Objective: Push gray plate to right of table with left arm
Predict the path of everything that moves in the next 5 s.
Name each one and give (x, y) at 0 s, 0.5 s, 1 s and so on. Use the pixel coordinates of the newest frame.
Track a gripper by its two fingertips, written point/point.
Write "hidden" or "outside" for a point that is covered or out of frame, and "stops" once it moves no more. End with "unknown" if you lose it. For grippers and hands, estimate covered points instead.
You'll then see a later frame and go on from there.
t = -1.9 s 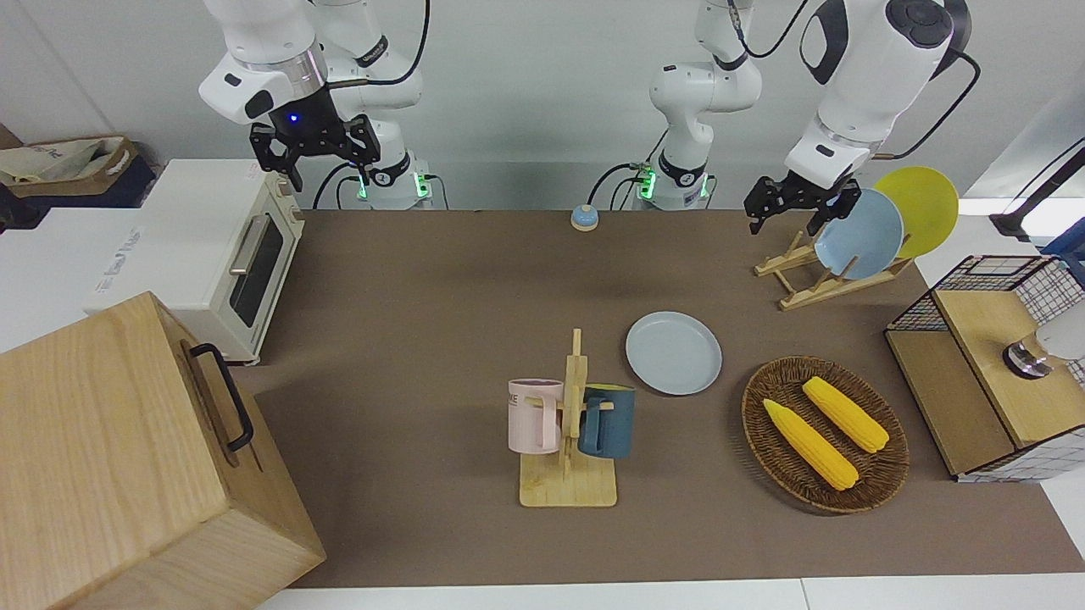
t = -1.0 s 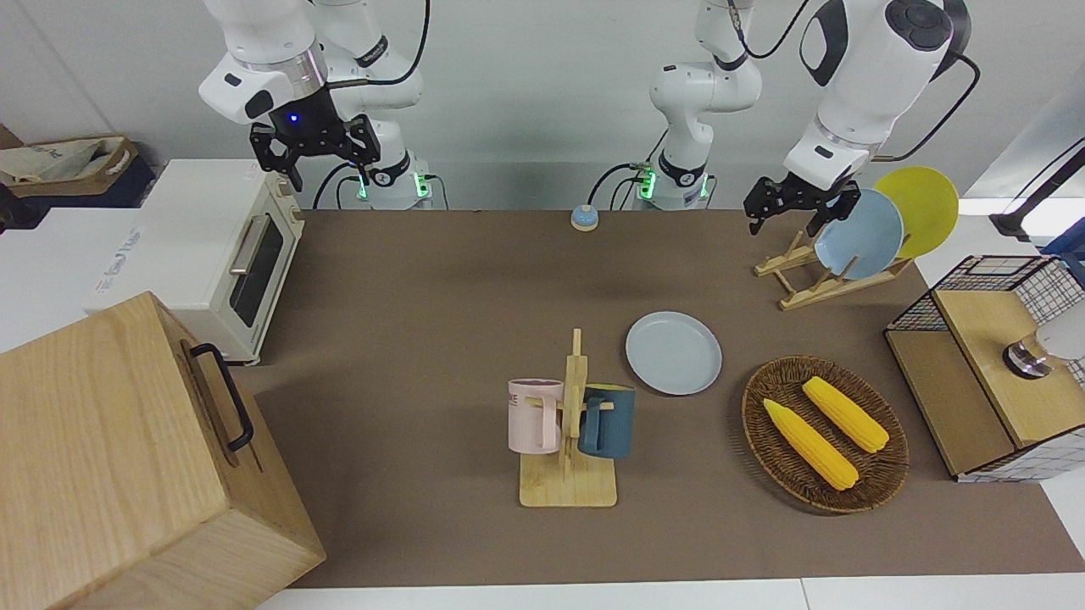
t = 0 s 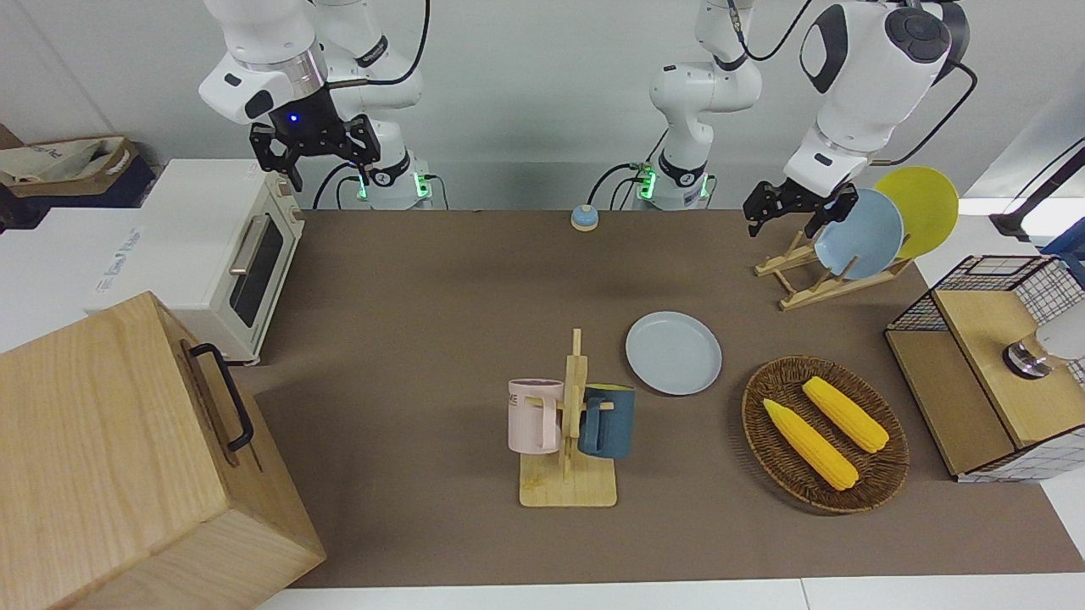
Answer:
robot's left gripper: (754, 233)/(806, 233) (749, 240)/(797, 233) (752, 247)/(793, 235) (739, 271)/(777, 257) (724, 292)/(757, 275) (713, 303)/(743, 284) (697, 321)/(725, 302) (686, 330)/(714, 310) (685, 333)/(712, 314) (691, 331)/(702, 323) (696, 328)/(698, 327)

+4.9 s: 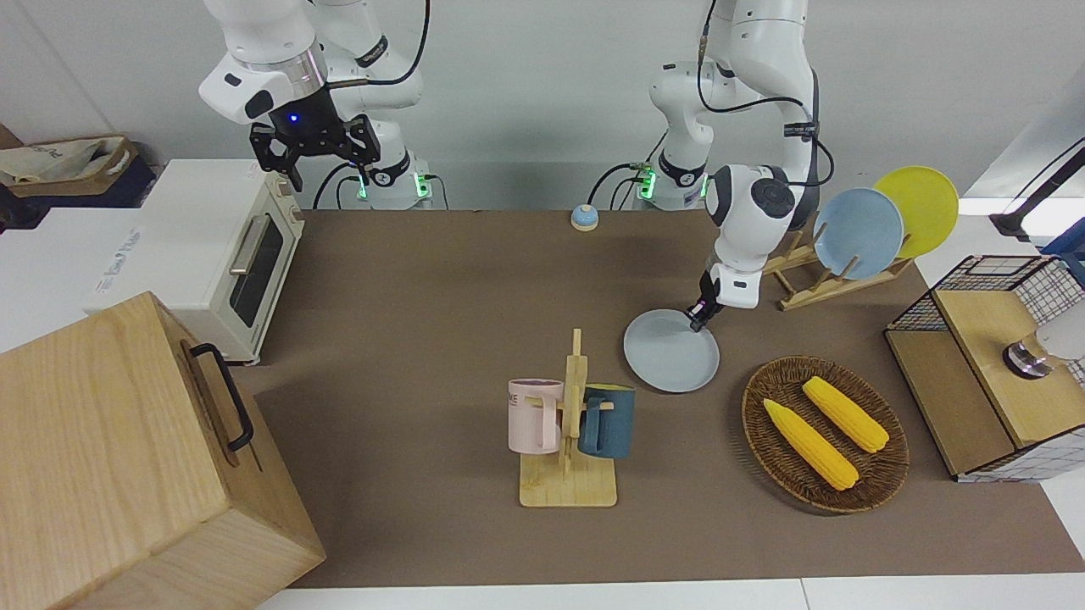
gray plate: (671, 351) (663, 349) (635, 343) (605, 337) (580, 332) (552, 330) (536, 330) (506, 329) (476, 328) (451, 327) (436, 325)
robot's left gripper: (696, 328)/(698, 327) (691, 328)/(692, 327) (656, 322)/(657, 322) (627, 315)/(628, 314) (605, 311)/(605, 310) (580, 309)/(580, 308) (550, 310)/(551, 309) (518, 313)/(519, 312) (491, 307)/(492, 306) (472, 305)/(473, 304) (450, 304)/(451, 304)

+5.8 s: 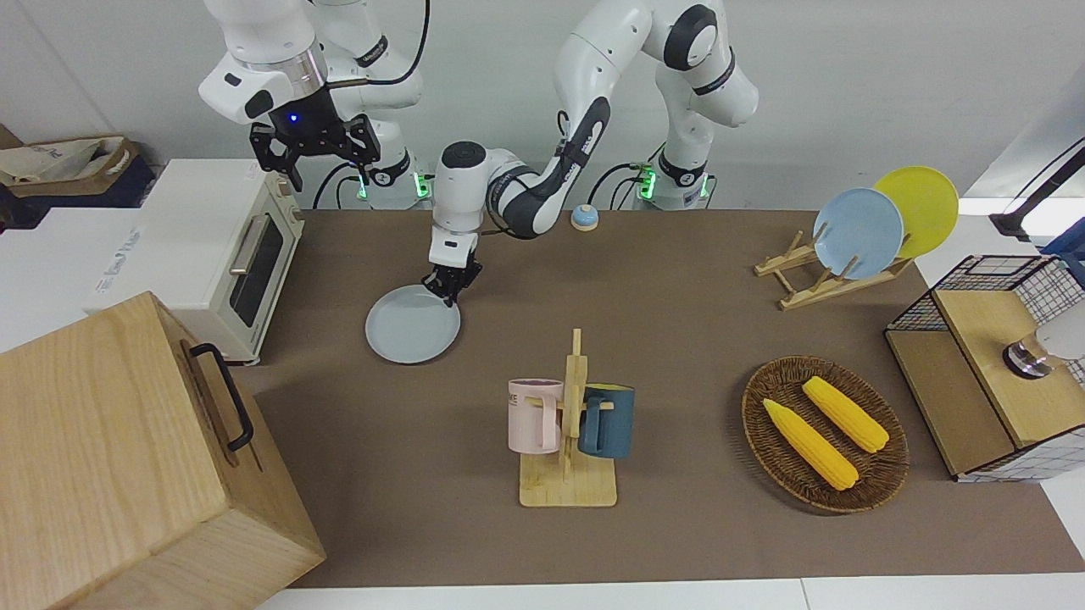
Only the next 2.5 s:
robot's left gripper: (442, 310)/(461, 302) (443, 312)/(478, 294) (497, 302)/(537, 283) (575, 285)/(623, 270) (693, 266)/(745, 259) (745, 247)/(797, 246)

